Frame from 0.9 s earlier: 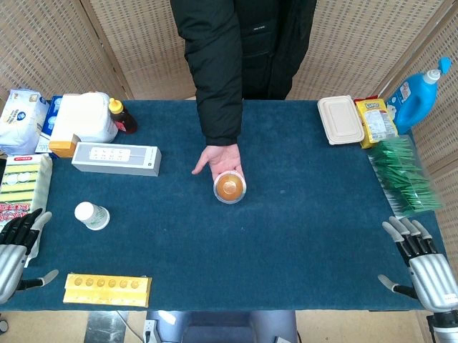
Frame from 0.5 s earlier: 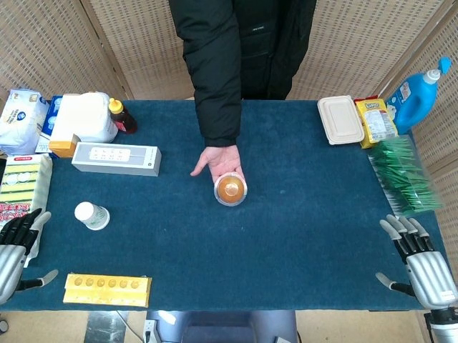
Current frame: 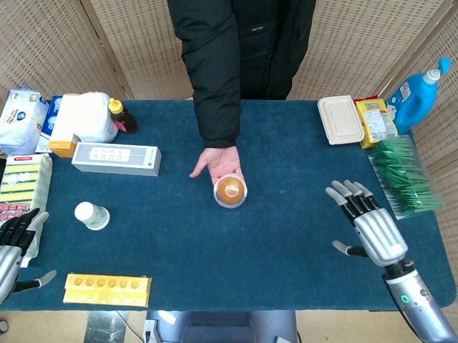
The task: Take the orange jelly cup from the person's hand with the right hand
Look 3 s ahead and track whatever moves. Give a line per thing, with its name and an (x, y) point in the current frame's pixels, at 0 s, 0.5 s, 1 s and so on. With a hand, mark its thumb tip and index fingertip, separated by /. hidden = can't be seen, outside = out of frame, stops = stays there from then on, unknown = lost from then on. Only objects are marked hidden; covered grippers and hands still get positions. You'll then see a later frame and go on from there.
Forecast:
orange jelly cup: (230, 191) (232, 192) (231, 193) (232, 189) (260, 189) (280, 204) (279, 212)
left robot hand: (55, 272)/(48, 214) (52, 270)/(42, 211) (51, 268)/(41, 209) (51, 266)/(41, 208) (52, 267)/(43, 209) stops
right robot hand: (333, 243)/(327, 189) (274, 217)/(256, 166) (244, 213)/(233, 172) (233, 205)/(224, 172) (262, 204)/(256, 173) (283, 216)/(276, 187) (289, 225)/(277, 189)
person's hand: (190, 176)/(224, 201) (192, 177)/(225, 202) (191, 177)/(225, 202) (190, 175)/(225, 201) (190, 175)/(226, 199) (185, 172)/(221, 198) (181, 170)/(218, 196)

